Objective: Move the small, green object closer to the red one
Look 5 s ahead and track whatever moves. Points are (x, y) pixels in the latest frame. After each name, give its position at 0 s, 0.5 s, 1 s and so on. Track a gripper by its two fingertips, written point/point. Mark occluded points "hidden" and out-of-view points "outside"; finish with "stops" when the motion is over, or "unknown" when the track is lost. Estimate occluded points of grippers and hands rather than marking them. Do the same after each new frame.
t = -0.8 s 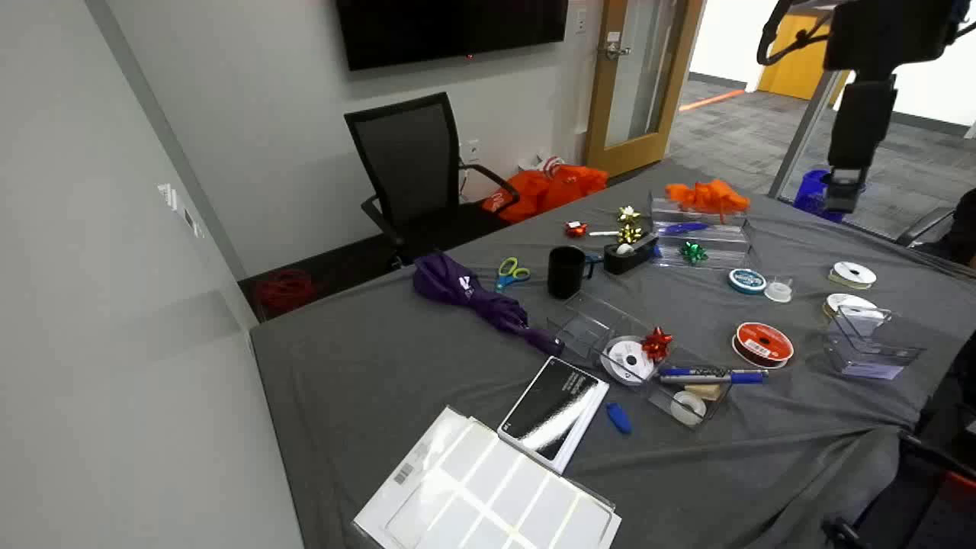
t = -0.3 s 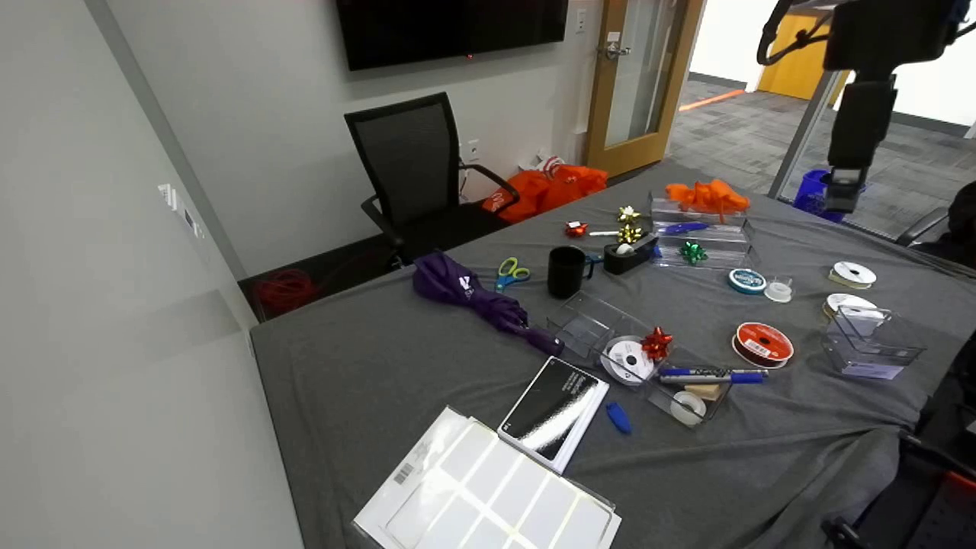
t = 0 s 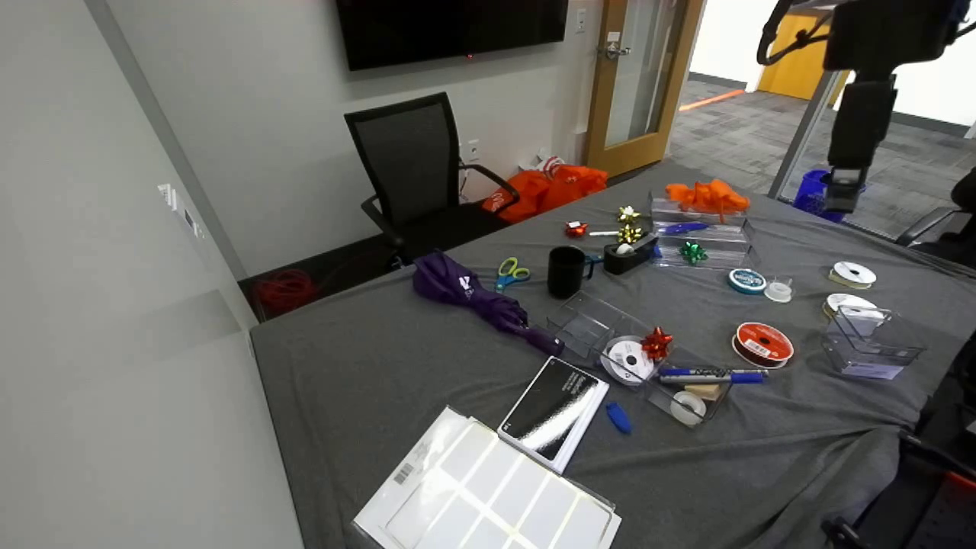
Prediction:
gripper: (844, 184)/(836, 205) (809, 182)/(785, 193) (747, 193)/(706, 192) (733, 200)/(686, 193) (734, 202)/(687, 194) (744, 217)/(699, 210) (736, 225)/(695, 220) (718, 226)/(680, 223) (723, 230)/(687, 228) (722, 228)/(685, 227) (713, 238)/(677, 237)

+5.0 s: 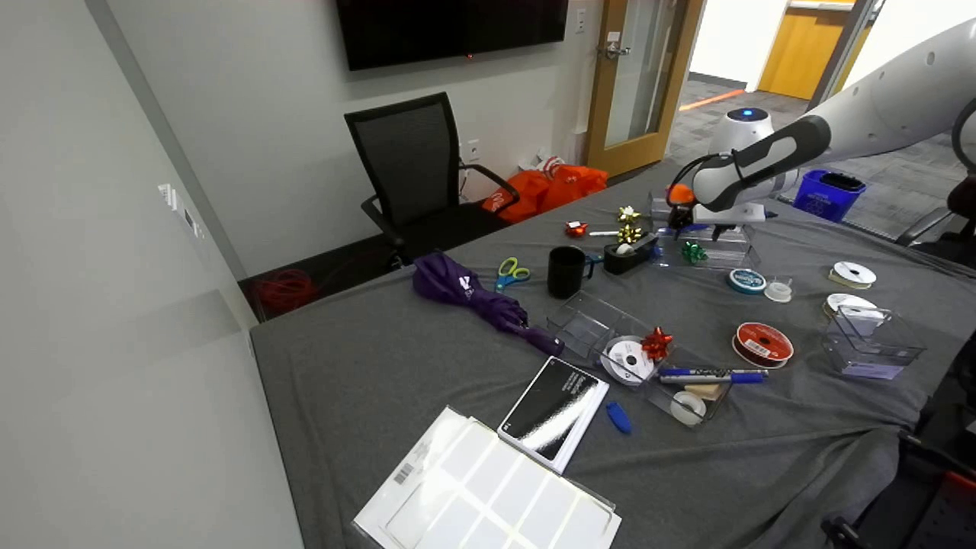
small green gift bow: (694, 252) (695, 252) (696, 252) (696, 243) (686, 233) (671, 242) (655, 259) (639, 276) (629, 306) (627, 329) (631, 337)
gripper: (713, 238)/(677, 237) (708, 252)/(681, 252) (700, 254)/(691, 254) (695, 245)/(695, 245) (688, 229)/(688, 229) (685, 234)/(685, 234) (668, 247)/(667, 247) (642, 275)/(641, 275) (633, 313)/(633, 314) (639, 331)/(637, 336) (658, 324)/(653, 347)

